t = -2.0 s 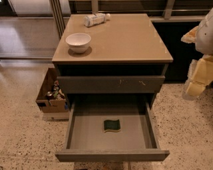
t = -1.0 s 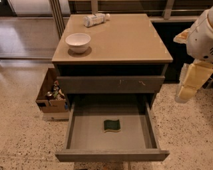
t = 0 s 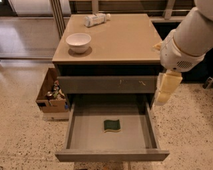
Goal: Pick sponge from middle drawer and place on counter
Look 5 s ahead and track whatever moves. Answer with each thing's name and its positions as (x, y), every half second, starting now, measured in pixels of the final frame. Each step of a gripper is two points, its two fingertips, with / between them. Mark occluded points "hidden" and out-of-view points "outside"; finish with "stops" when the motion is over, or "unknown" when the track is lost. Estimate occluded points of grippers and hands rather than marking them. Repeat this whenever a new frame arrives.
robot gripper with yellow fingers: (159, 104)/(153, 48) (156, 105)/(150, 53) (157, 107)/(151, 59) (162, 108)/(156, 63) (158, 109)/(152, 65) (154, 112)/(148, 68) (148, 117)/(142, 75) (141, 122)/(135, 83) (134, 126)/(128, 92) (131, 128)/(125, 95) (128, 131)/(123, 99)

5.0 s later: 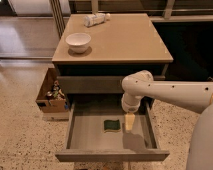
robot gripper with yellow fingers: (128, 131)/(123, 99) (126, 133)/(120, 103) (123, 134)/(118, 105) (120, 135)/(115, 108) (117, 136)/(113, 110) (115, 138)/(112, 112) (113, 141)/(111, 115) (113, 142)/(111, 116) (113, 143)/(111, 118) (112, 140)/(111, 122) (111, 135)/(111, 127)

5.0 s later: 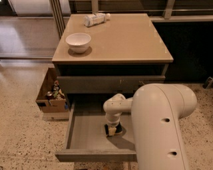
green and yellow sponge: (113, 129) (113, 129) (114, 130) (116, 130) (118, 129) (122, 125) (126, 120) (127, 117) (128, 114) (129, 106) (130, 100)
robot gripper with yellow fingers: (111, 135)/(111, 127) (111, 135)/(111, 127) (112, 136)/(112, 127) (114, 136)/(113, 127) (117, 135)/(116, 126) (121, 131)/(120, 122) (125, 127)/(124, 118) (126, 124)/(125, 115) (127, 121)/(126, 112) (128, 114)/(126, 104) (129, 107)/(127, 98)

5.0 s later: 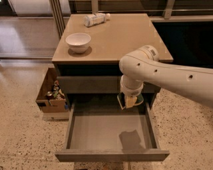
green and yellow sponge: (130, 100) (131, 92) (134, 84) (135, 79) (135, 72) (136, 66) (132, 60) (132, 59) (132, 56) (130, 52) (127, 51)
robot gripper with yellow fingers: (129, 107)/(127, 98) (130, 100)/(129, 89) (133, 93)/(131, 83) (134, 87)/(132, 77) (134, 81)/(132, 71) (135, 75)/(132, 65) (132, 70)/(129, 60) (132, 69)/(130, 59) (132, 65)/(130, 55) (130, 61)/(128, 52) (129, 58)/(126, 50)

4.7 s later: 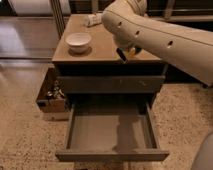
green and yellow sponge: (129, 51) (127, 50) (127, 48) (128, 45) (130, 40) (130, 41) (129, 43) (129, 44) (128, 45) stops
robot gripper with yellow fingers: (130, 59)/(127, 51) (128, 58)/(125, 49) (128, 55)/(125, 47) (130, 52)/(126, 44) (132, 47)/(128, 40) (132, 48)/(128, 40) (131, 49)/(128, 42) (130, 51)/(127, 43) (130, 52)/(126, 44) stops

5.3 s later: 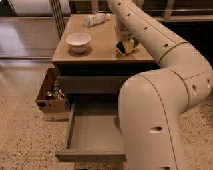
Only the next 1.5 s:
robot gripper with yellow fingers: (129, 53)/(126, 44) (132, 55)/(119, 39) (136, 57)/(114, 32) (137, 56)/(114, 31)

